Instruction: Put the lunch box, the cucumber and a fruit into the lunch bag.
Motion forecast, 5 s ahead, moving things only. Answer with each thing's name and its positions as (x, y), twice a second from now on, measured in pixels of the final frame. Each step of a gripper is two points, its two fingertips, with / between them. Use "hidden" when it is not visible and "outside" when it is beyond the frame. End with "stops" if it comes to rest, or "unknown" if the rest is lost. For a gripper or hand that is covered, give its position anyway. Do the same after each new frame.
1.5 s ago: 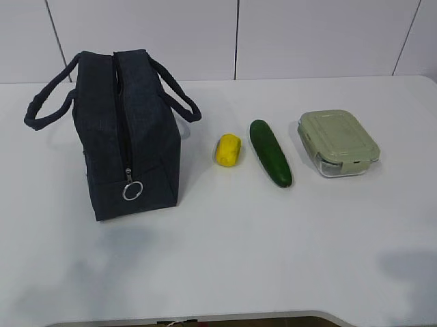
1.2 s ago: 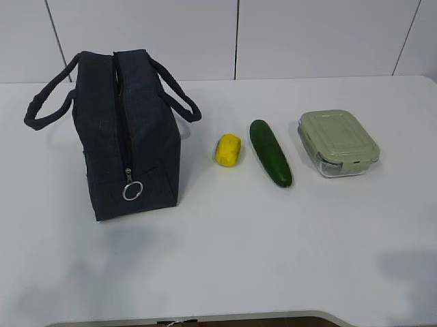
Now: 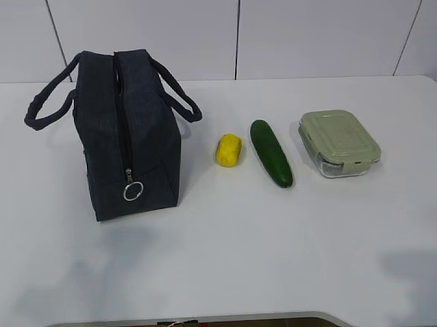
robot's right gripper: outside outside outside outside (417, 92)/(429, 102) (396, 111)/(409, 126) (366, 116)/(379, 131) (357, 125)/(369, 140) (344, 126)/(356, 140) (344, 126)/(356, 141) (345, 130)/(357, 144)

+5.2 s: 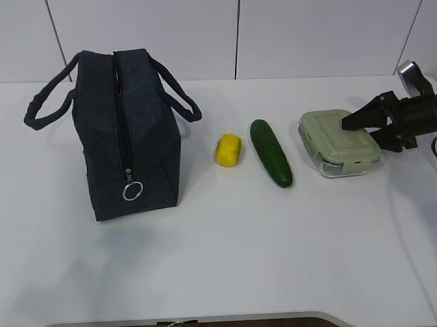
lunch box with green lid: (339, 143) (337, 143) (336, 142) (335, 141) (337, 134) (342, 113) (337, 89) (309, 74) (276, 50) (248, 43) (228, 42)
robot's left gripper: outside outside outside outside outside outside outside (18, 67)/(33, 54) (70, 87)/(82, 72) (75, 101)/(90, 81) (89, 103)/(96, 92)
robot's right gripper: (345, 129)/(357, 144) (346, 130)/(355, 141) (346, 130)/(354, 141) (346, 128)/(354, 139) (349, 121)/(357, 133) (354, 100)/(362, 113) (356, 71)/(364, 86) (324, 59)/(331, 74) (289, 35)/(296, 51) (262, 23)/(270, 40) (244, 22)/(251, 40)

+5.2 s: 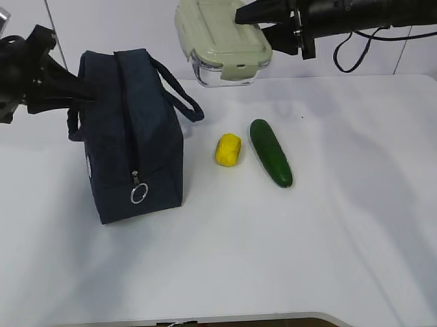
lunch box with green lid: (223, 42) (197, 48) (156, 57) (167, 69) (159, 109) (146, 125) (137, 135) (133, 149) (130, 156) stops
robot's left gripper: (100, 100)/(103, 97) (112, 97)/(112, 96) (112, 98)/(113, 97) (114, 95)/(114, 94) (117, 87)/(118, 87) (120, 89)/(120, 88) (121, 89)/(121, 88) (116, 93)/(117, 92) (112, 96)/(113, 95) stops
robot's right gripper: (238, 22)/(246, 40) (213, 26)/(222, 45) (174, 33)/(186, 50) (184, 43)/(198, 56) (164, 94)/(180, 102) (142, 105)/(159, 107) (137, 106)/(156, 107) (132, 99)/(152, 97) (188, 74)/(209, 70) (259, 76)/(281, 72) (260, 119)/(284, 115)

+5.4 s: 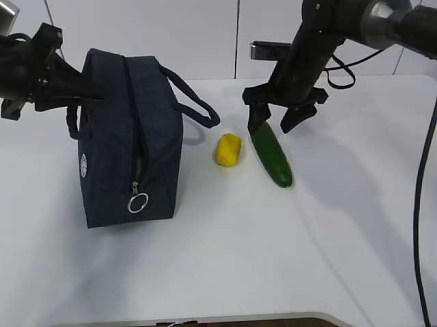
green cucumber: (271, 153) (271, 153) (271, 153) (274, 153) (265, 114) (233, 77) (177, 69) (154, 80) (155, 102) (155, 121) hidden
robot's left gripper: (111, 98)/(112, 98) (112, 99)/(112, 98) (112, 99)/(113, 99) (112, 100)/(113, 99) (113, 100)/(113, 99) (113, 100)/(113, 99) (113, 100)/(113, 99) (118, 94)/(118, 94) (120, 89)/(120, 88) (120, 88)/(120, 87) (113, 96)/(113, 95)
robot's right gripper: (254, 131)/(282, 129) (252, 129)/(281, 127) (252, 141)/(279, 139) (256, 139)/(274, 138) (255, 114)/(272, 113) (218, 58)/(236, 63) (165, 36)/(182, 50) (135, 43)/(154, 57) (139, 83)/(157, 93) (129, 86)/(152, 96) (137, 61)/(161, 68)

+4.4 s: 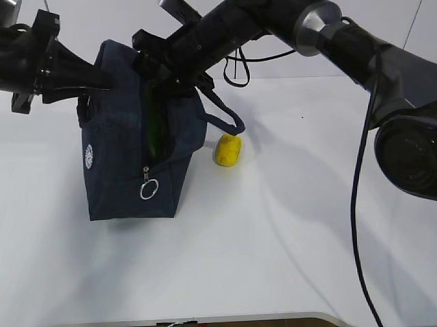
dark blue lunch bag: (138, 132) (131, 135) (125, 138) (123, 138) (123, 140) stops
lunch box with green lid: (135, 151) (130, 153) (126, 155) (123, 156) stops
robot's left gripper: (120, 88)/(120, 87) (115, 93)/(116, 92) (90, 95)/(90, 94) (89, 98)/(89, 97) (90, 101)/(91, 101) (88, 106)/(89, 106) stops
robot's right gripper: (129, 85)/(152, 96) (133, 76)/(157, 84) (166, 45)/(191, 46) (206, 44)/(230, 38) (211, 55)/(235, 49) (230, 67)/(256, 60) (249, 77)/(276, 69) (243, 108)/(271, 106) (218, 123)/(253, 128) (213, 133)/(246, 139) (215, 140)/(247, 145)

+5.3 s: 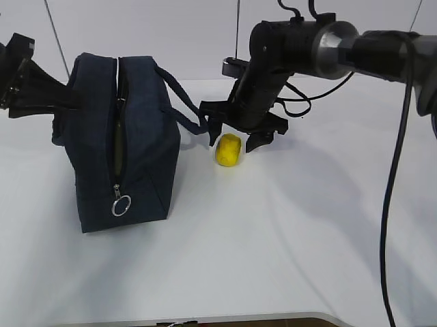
yellow lemon: (228, 150) (228, 150) (229, 150) (224, 114) (219, 77) (172, 58) (132, 75) (130, 120) (127, 139) (124, 143) (123, 144)
robot's left gripper: (88, 107)/(89, 107) (88, 107)/(89, 107) (88, 107)/(89, 107) (88, 107)/(89, 107) (89, 107)/(89, 106) (89, 107)/(89, 106) (91, 101)/(92, 100) (94, 97)/(94, 96) (94, 97)/(94, 97) (92, 100)/(93, 99) (92, 102)/(92, 101)
robot's right gripper: (214, 141)/(245, 146) (214, 144)/(243, 149) (218, 145)/(240, 148) (218, 132)/(239, 136) (228, 91)/(250, 92) (155, 45)/(178, 54) (116, 53)/(140, 61) (115, 92)/(141, 98) (114, 90)/(144, 95) (124, 39)/(156, 43) (137, 43)/(170, 45)

